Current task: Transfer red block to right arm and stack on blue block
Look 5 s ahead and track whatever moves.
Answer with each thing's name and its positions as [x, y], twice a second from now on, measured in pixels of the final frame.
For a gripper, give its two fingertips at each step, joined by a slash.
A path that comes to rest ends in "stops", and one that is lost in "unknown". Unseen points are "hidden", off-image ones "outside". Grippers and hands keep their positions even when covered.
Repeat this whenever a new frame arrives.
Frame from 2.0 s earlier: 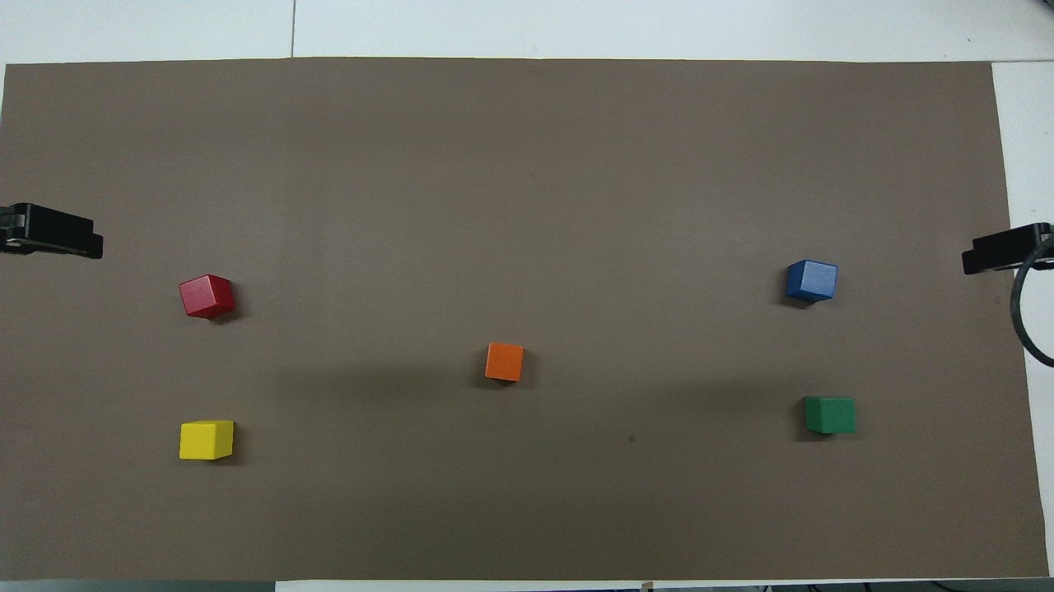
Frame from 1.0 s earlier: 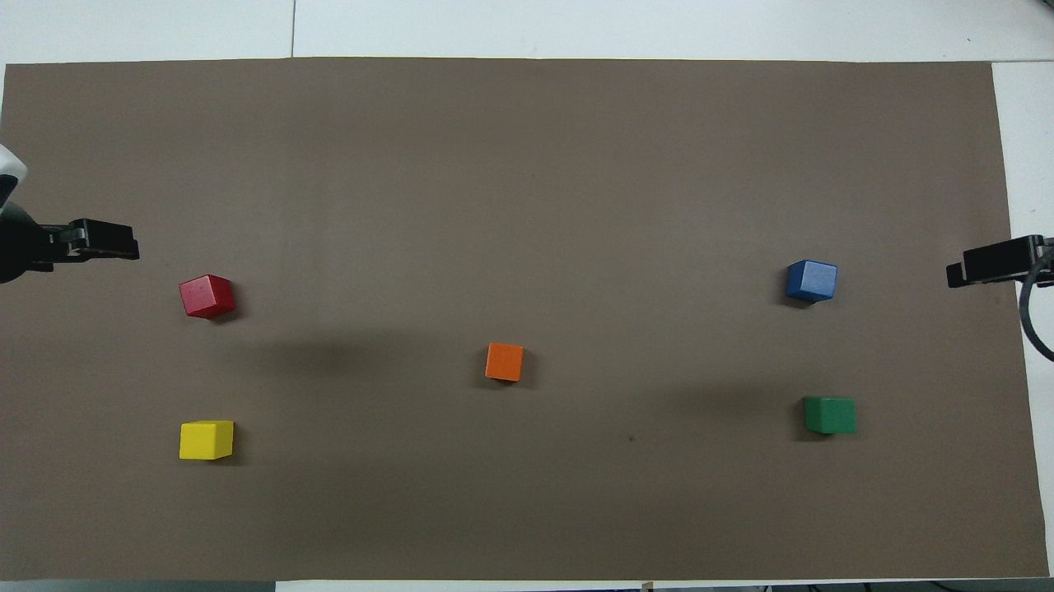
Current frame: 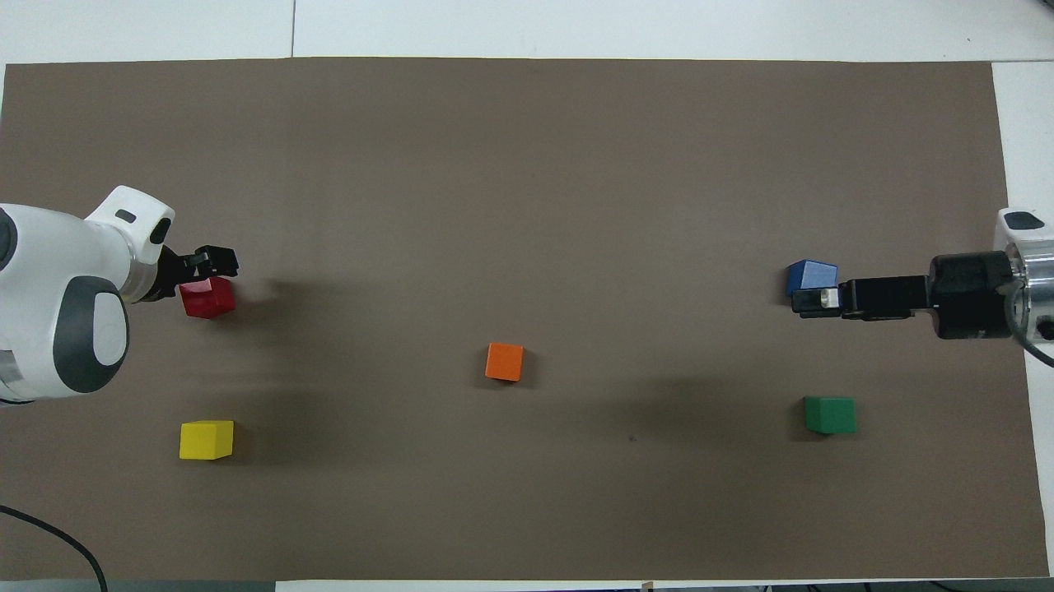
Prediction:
red block: [208, 296] [208, 296] [210, 295] [225, 286] [297, 310] [373, 349] [411, 373] [432, 380] [438, 381] [430, 377] [413, 368]
robot's left gripper: [233, 266]/[176, 285] [238, 282]/[181, 297] [238, 282]/[192, 293] [211, 262]/[174, 275] [319, 293]/[290, 336] [355, 314]/[354, 377] [402, 338]/[405, 401] [429, 350]/[434, 411] [426, 348]/[433, 408] [416, 343]/[424, 402] [408, 335]/[419, 412]
robot's right gripper: [796, 308]/[790, 301] [723, 331]/[748, 323] [631, 346]/[680, 338] [588, 349]/[648, 339] [546, 347]/[604, 338] [532, 335]/[593, 326] [478, 329]/[534, 320] [433, 338]/[486, 331] [415, 348]/[467, 340] [412, 346]/[443, 339] [397, 340]/[425, 331]

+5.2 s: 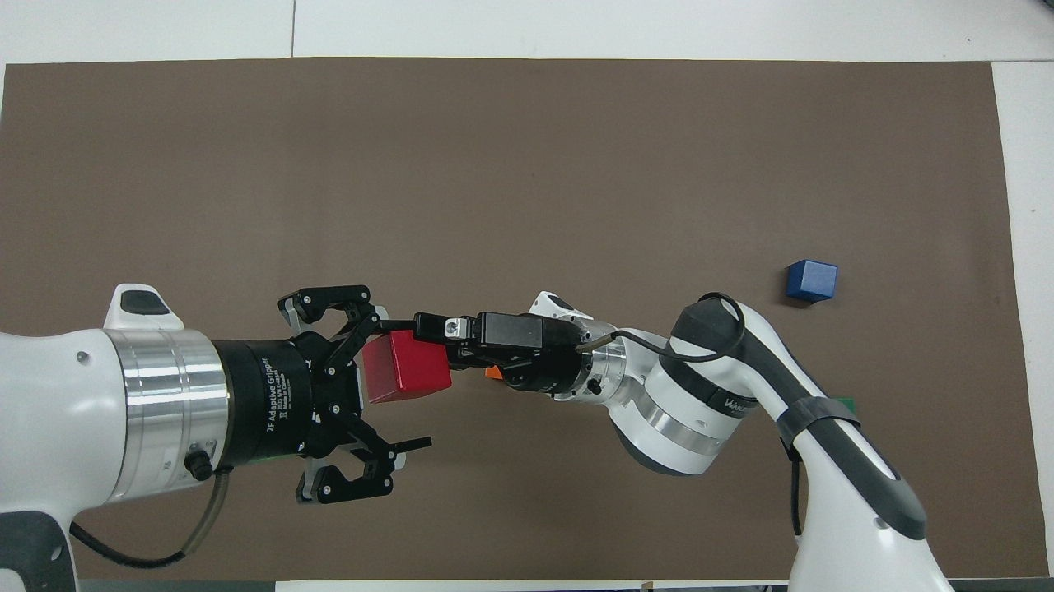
red block: [407, 365] [432, 341] [496, 322] [568, 304] [649, 306] [761, 293] [813, 273] [825, 260] [821, 269] stops
robot's left gripper: [407, 326]/[421, 429] [341, 342]/[339, 448] [203, 336]/[171, 431] [133, 333]/[71, 403] [87, 320]/outside [103, 272]/[8, 292] [115, 274]/[20, 292] [121, 276]/[26, 293] [126, 275]/[31, 291] [145, 265]/[50, 277] [134, 249]/[41, 263]
robot's right gripper: [390, 336]/[418, 325] [405, 320]/[432, 306] [492, 273]/[502, 255] [567, 282]/[557, 271] [653, 283]/[626, 282] [774, 268]/[740, 272] [841, 247]/[801, 248] [843, 233]/[805, 231] [841, 250]/[804, 248] [846, 254]/[809, 251] [854, 255]/[811, 249]

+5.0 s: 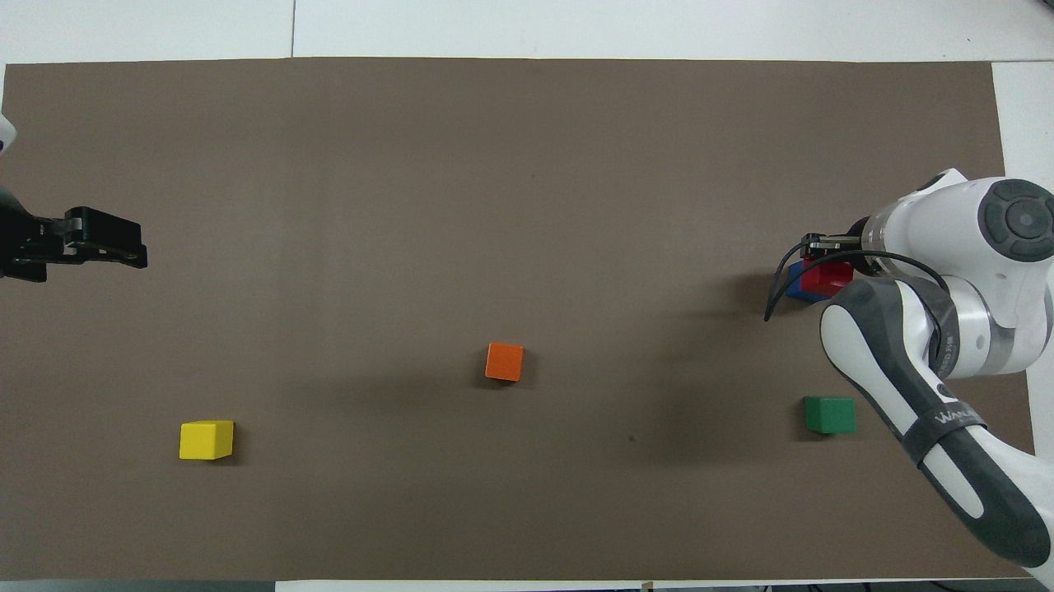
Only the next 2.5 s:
robot's left gripper: [135, 249]/[41, 263] [129, 249]/[35, 265] [110, 252]/[11, 268] stops
robot's right gripper: [853, 255]/[812, 249] [869, 253]/[807, 243] [962, 214]/[881, 215] [1023, 244]/[930, 248] outside/[961, 288] outside/[968, 289]

